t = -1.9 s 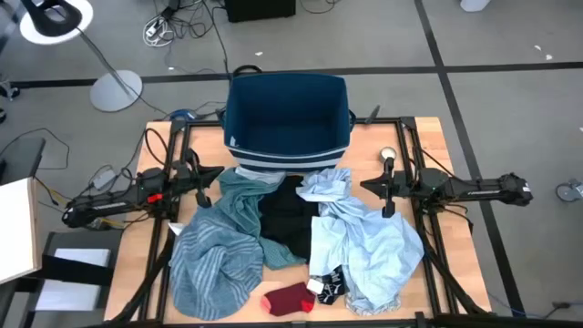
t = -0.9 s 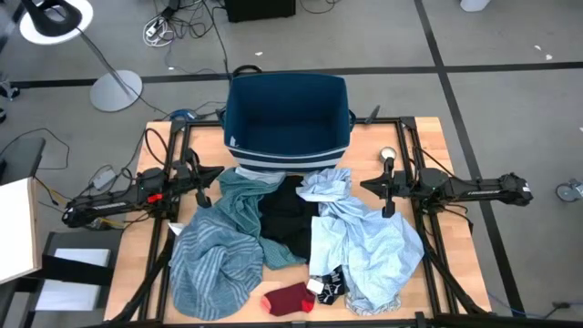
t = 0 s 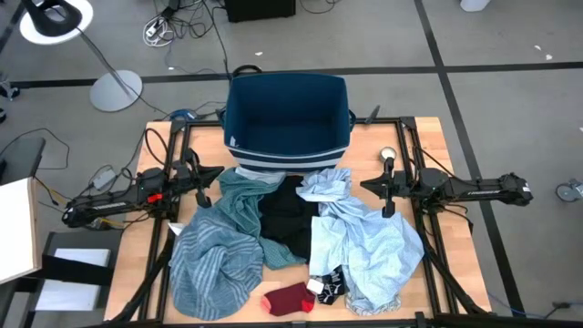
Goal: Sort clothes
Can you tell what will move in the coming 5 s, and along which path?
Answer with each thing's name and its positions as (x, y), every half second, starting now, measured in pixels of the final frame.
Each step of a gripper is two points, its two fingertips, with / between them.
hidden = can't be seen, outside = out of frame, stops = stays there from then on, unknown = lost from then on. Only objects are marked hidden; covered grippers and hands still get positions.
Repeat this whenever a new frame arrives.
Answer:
light blue shirt: (360, 239) (360, 239) (360, 239) (360, 239) (360, 239) (360, 239) (360, 239) (360, 239) (360, 239) (360, 238) (348, 219)
robot's right gripper: (360, 184)/(360, 183) (360, 184)/(360, 183) (360, 184)/(360, 183) (360, 184)/(360, 183) (360, 184)/(360, 183) (361, 177)/(361, 176) (367, 159)/(367, 158) (368, 188)/(368, 187) (364, 219)/(368, 210) (360, 211)/(360, 209) (359, 174)/(359, 174)

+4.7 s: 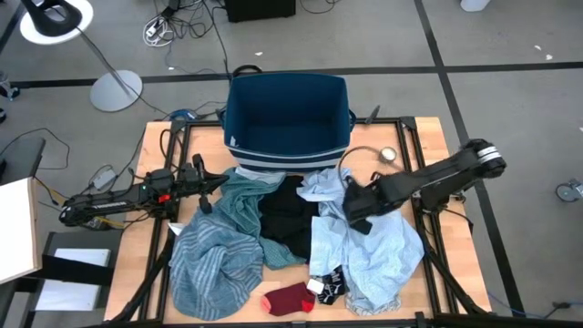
light blue shirt: (360, 237) (339, 207) (309, 141) (302, 107) (301, 113) (300, 127) (299, 140) (299, 143) (299, 143) (299, 143) (294, 138)
robot's right gripper: (362, 202)/(362, 202) (346, 148)/(346, 147) (332, 19)/(332, 19) outside (298, 90)/(298, 90) (302, 121)/(306, 116) (324, 136)/(329, 128) (333, 148)/(337, 141) (357, 173)/(362, 167) (336, 168)/(339, 164) (323, 146)/(323, 145)

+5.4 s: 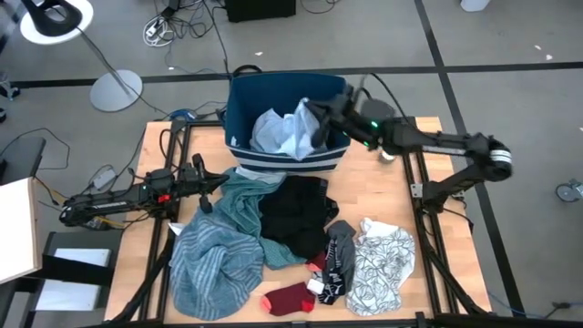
white patterned garment: (379, 270) (379, 270) (379, 270) (379, 270) (379, 270) (378, 270) (379, 259) (365, 209) (335, 169) (307, 133) (299, 102)
white sock: (378, 229) (378, 229) (378, 229) (378, 229) (378, 229) (376, 232) (373, 218) (361, 181) (365, 180) (372, 189) (372, 189)
robot's right gripper: (303, 101)/(303, 100) (307, 107)/(308, 105) (328, 124)/(334, 117) (366, 184)/(372, 178) (376, 234)/(385, 228) (372, 250)/(380, 245) (379, 224)/(380, 223) (367, 184)/(368, 184) (328, 134)/(328, 134) (300, 71)/(300, 70) (310, 21)/(310, 20)

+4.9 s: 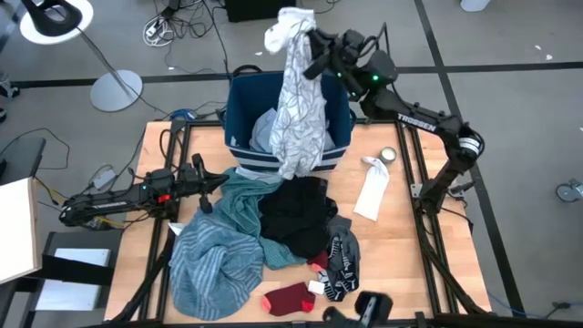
white patterned garment: (299, 98) (298, 118) (299, 144) stops
robot's right gripper: (307, 24)/(308, 23) (292, 70)/(292, 69) (302, 127)/(303, 125) (302, 129)/(307, 125) (300, 121)/(305, 115) (298, 137)/(303, 132) (282, 144)/(286, 141) (288, 139)/(293, 136) (289, 110)/(293, 107) (312, 121)/(317, 116) (345, 153)/(351, 148)

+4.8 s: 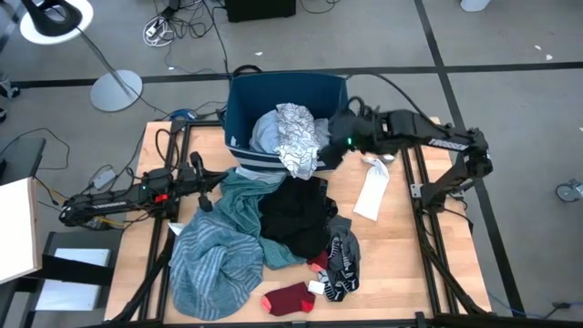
robot's right gripper: (330, 138)/(336, 132) (357, 179)/(363, 175) (343, 210)/(345, 207) (321, 203)/(322, 200) (317, 198)/(318, 195) (317, 198)/(318, 195) (317, 196)/(318, 193) (316, 195)/(317, 192) (316, 190)/(318, 187) (308, 199)/(311, 194) (299, 193)/(302, 185)

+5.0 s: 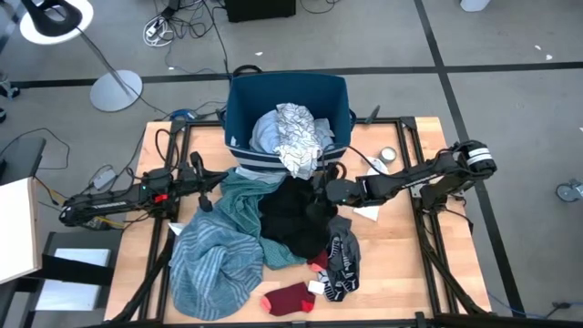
white patterned garment: (297, 140) (297, 138) (299, 129) stops
robot's right gripper: (299, 191)/(302, 183) (292, 169)/(297, 160) (302, 110)/(311, 103) (305, 110)/(312, 106) (312, 118)/(313, 118) (320, 112)/(326, 107) (336, 117)/(343, 113) (355, 151)/(360, 147) (352, 217)/(355, 213) (344, 241)/(347, 236) (341, 239)/(341, 239)

